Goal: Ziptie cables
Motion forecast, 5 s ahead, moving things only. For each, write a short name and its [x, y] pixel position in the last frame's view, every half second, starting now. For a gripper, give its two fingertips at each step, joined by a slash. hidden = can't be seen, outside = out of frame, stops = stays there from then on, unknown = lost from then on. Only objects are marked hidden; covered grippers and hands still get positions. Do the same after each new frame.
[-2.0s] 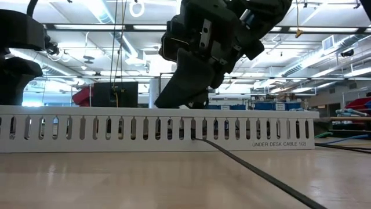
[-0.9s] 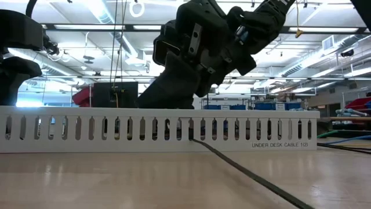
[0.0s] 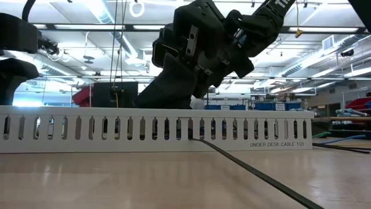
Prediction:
white slotted cable tray: [150, 129] [154, 129] [155, 129] [155, 129] [155, 129] [160, 129] [165, 129] stops
black zip tie: [252, 170] [259, 168] [259, 169] [258, 170] [257, 171] [257, 172] [257, 173] [247, 177] [252, 174] stops
bundle of coloured cables: [213, 136] [218, 136] [218, 136] [218, 136] [218, 136] [222, 136] [226, 136] stops
robot's left gripper: [2, 133]/outside [4, 133]/outside [7, 131]/outside [8, 131]/outside [11, 130]/outside [12, 131]/outside [29, 127]/outside [18, 143]/outside [20, 142]/outside [17, 143]/outside [20, 142]/outside
robot's right gripper: [142, 116]/[142, 116] [142, 100]/[142, 100] [152, 103]/[152, 103] [154, 107]/[154, 107] [153, 106]/[153, 106] stops

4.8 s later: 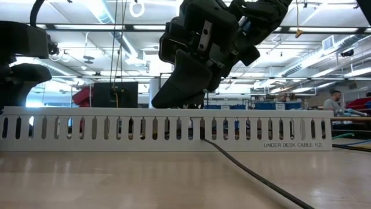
white slotted cable tray: [165, 129] [162, 130] [164, 130] [166, 130] [169, 130] [172, 130] stops
robot's left gripper: [19, 142]/outside [22, 142]/outside [21, 142]/outside [7, 127]/outside [15, 120]/outside [13, 111]/outside [12, 111]/outside outside outside outside outside
robot's right gripper: [155, 105]/[155, 105] [145, 108]/[145, 108] [142, 114]/[142, 114] [146, 117]/[146, 117] [139, 58]/[138, 65] [168, 23]/[166, 43] [241, 68]/[241, 68] [324, 73]/[324, 73] [348, 99]/[348, 99] [360, 119]/[360, 119] [356, 123]/[356, 123]

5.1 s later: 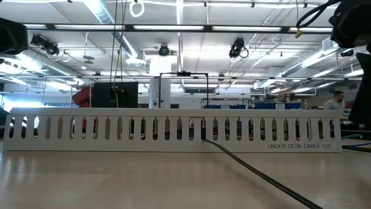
black zip tie: [257, 172] [257, 172] [257, 172] [257, 172] [258, 172] [262, 171] [258, 172] [245, 175] [245, 175] [244, 175] [240, 175]
bundle of coloured cables: [227, 137] [227, 137] [227, 137] [227, 137] [227, 137] [228, 137] [227, 137] [220, 136] stops
robot's left gripper: outside outside outside outside/[1, 117] outside/[1, 117] outside/[8, 117] [3, 116]/[14, 116] [1, 106]/[8, 110] [7, 46]/[6, 43] outside [53, 112]/[36, 121]
robot's right gripper: [357, 124]/[357, 124] [358, 130]/[358, 130] outside [355, 135]/[355, 135] [345, 123]/[345, 123] [339, 123]/[339, 123] [333, 123]/[333, 123] [331, 118]/[331, 118] [327, 75]/[327, 75] [305, 67]/[305, 67] [279, 128]/[279, 128]

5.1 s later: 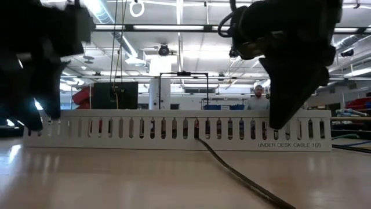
white slotted cable tray: [177, 130] [180, 128] [188, 128] [192, 128] [191, 128] stops
black zip tie: [239, 175] [242, 165] [223, 153] [210, 144] [213, 143] [217, 141] stops
bundle of coloured cables: [220, 136] [216, 134] [214, 133] [212, 132] [210, 131] stops
robot's left gripper: [56, 117]/[40, 127] [69, 134]/[56, 145] [103, 130]/[98, 138] [122, 130]/[119, 136] [129, 109]/[127, 114] [122, 52]/[123, 51] [125, 51]/[125, 48] [106, 41]/[107, 38] [94, 52]/[95, 48] [98, 68]/[100, 66] [93, 75]/[96, 75]
robot's right gripper: [275, 128]/[275, 128] [264, 139]/[264, 139] [245, 143]/[245, 143] [234, 137]/[234, 137] [233, 105]/[233, 105] [265, 36]/[265, 36] [295, 13]/[295, 14] [306, 14]/[306, 14] [300, 43]/[300, 43] [299, 52]/[299, 52] [309, 47]/[309, 47]

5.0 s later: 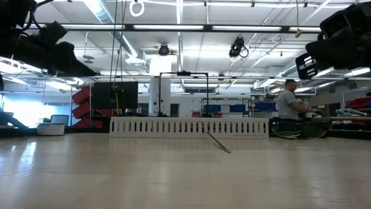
robot's left gripper: [92, 75]/[96, 75] [93, 66]/[95, 65] [99, 56]/[97, 52] [101, 61]/[99, 57] [101, 61]/[99, 58] [101, 62]/[99, 59] [102, 53]/[100, 50] [102, 51]/[100, 48] [102, 48]/[100, 45] [102, 47]/[100, 44] [103, 52]/[100, 48]
robot's right gripper: [308, 47]/[308, 47] [304, 49]/[304, 49] [306, 46]/[306, 46] [304, 56]/[304, 56] [303, 45]/[303, 45] [289, 58]/[289, 58] [285, 57]/[285, 57] [292, 42]/[291, 42] outside outside [297, 41]/[297, 42]

